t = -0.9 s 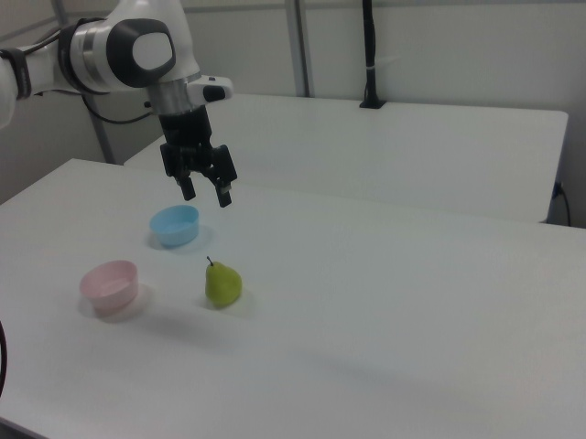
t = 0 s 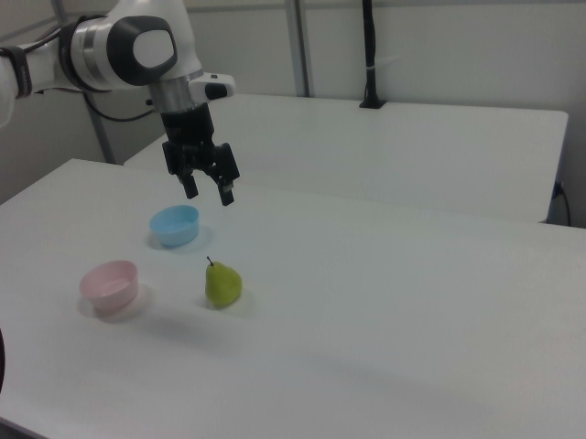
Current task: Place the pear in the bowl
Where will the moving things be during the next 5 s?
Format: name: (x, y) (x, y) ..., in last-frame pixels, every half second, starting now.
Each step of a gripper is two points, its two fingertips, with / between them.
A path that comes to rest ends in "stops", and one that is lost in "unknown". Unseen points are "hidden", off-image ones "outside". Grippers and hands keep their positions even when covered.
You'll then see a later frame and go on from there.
green pear: (223, 284) (223, 284) (222, 286) (221, 287) (213, 261) (204, 236) (183, 230) (149, 245) (115, 260) (105, 273) (113, 281)
gripper: (229, 204)/(196, 198) (227, 207)/(194, 200) (251, 252)/(218, 244) (245, 282)/(212, 276) (238, 296)/(209, 293) (235, 265)/(207, 262) (187, 224)/(157, 220) (117, 236)/(87, 235) (118, 271)/(90, 271) (123, 271)/(91, 271) (124, 244)/(91, 244)

